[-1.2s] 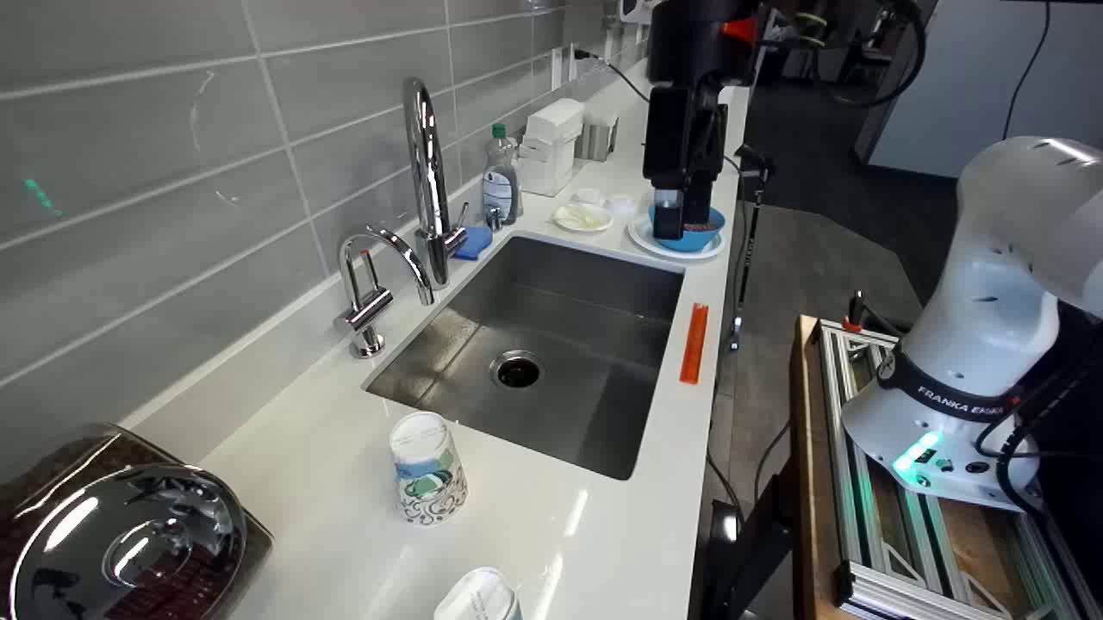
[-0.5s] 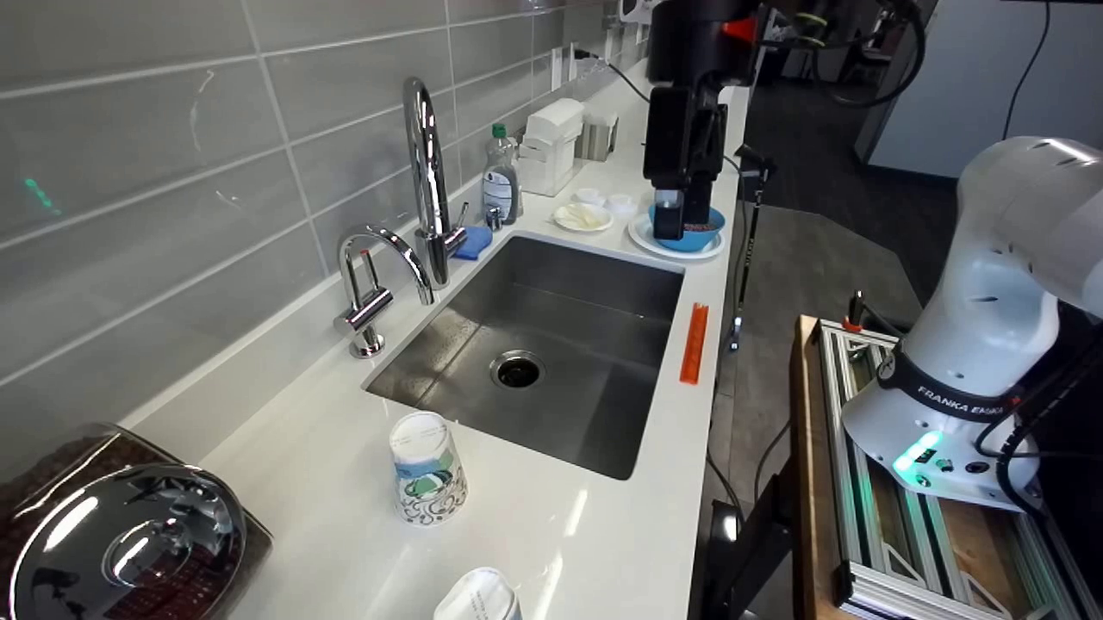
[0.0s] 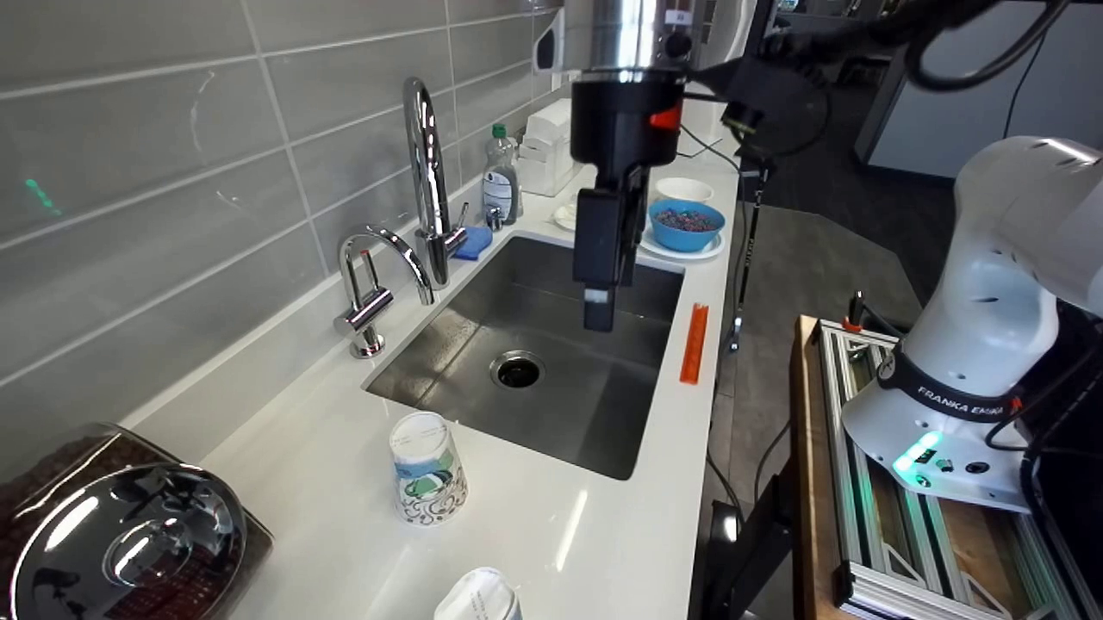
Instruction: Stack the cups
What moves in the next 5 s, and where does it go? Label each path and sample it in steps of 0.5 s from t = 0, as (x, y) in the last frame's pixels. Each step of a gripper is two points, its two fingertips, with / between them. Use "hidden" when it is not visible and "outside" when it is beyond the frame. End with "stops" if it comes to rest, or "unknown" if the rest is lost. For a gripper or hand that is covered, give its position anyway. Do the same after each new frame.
gripper: (618, 285)/(598, 327) (555, 332)/(533, 388) (510, 334)/(480, 388) (467, 352)/(434, 406) (471, 365)/(441, 420) (472, 367)/(444, 422) (462, 379)/(433, 435) (447, 381)/(414, 436) (437, 391)/(417, 420) (428, 407)/(427, 409) (420, 404)/(419, 405)

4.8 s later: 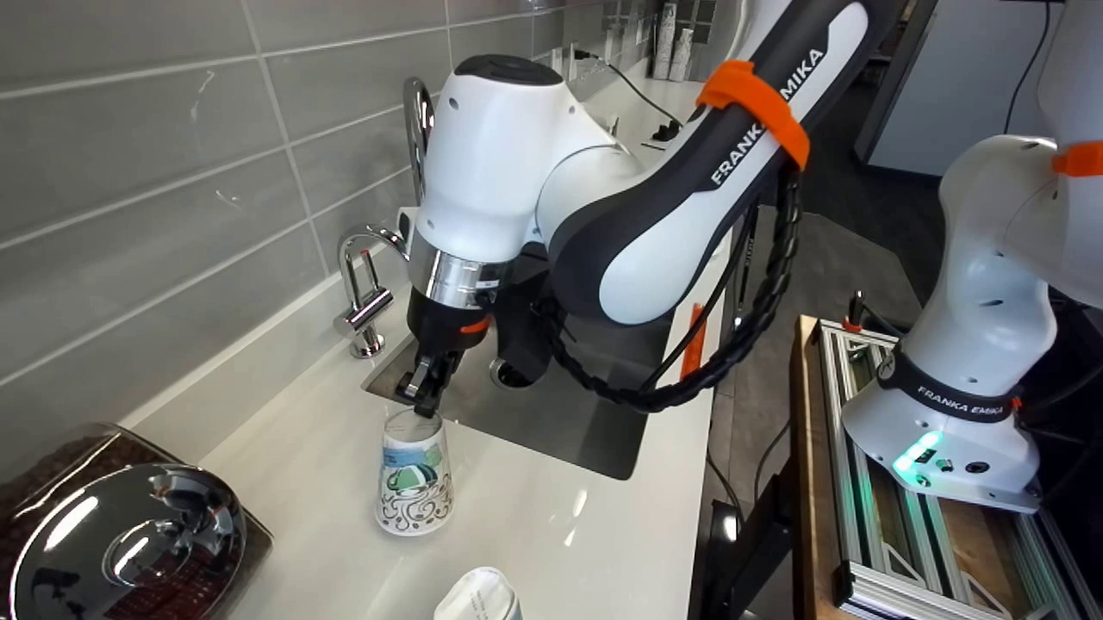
patterned paper cup: (414, 474) (421, 455) (428, 436) (444, 456) (467, 500) (474, 533) (471, 557) (470, 580) (475, 595) (479, 606) (479, 608)
gripper: (425, 410)/(425, 411) (419, 377)/(418, 379) (436, 349)/(436, 350) (457, 373)/(457, 375) (472, 413)/(473, 416) (460, 435)/(461, 438) (447, 469)/(448, 471) (442, 488)/(443, 491) (437, 495)/(439, 500) (427, 470)/(446, 531) (416, 439)/(450, 548)

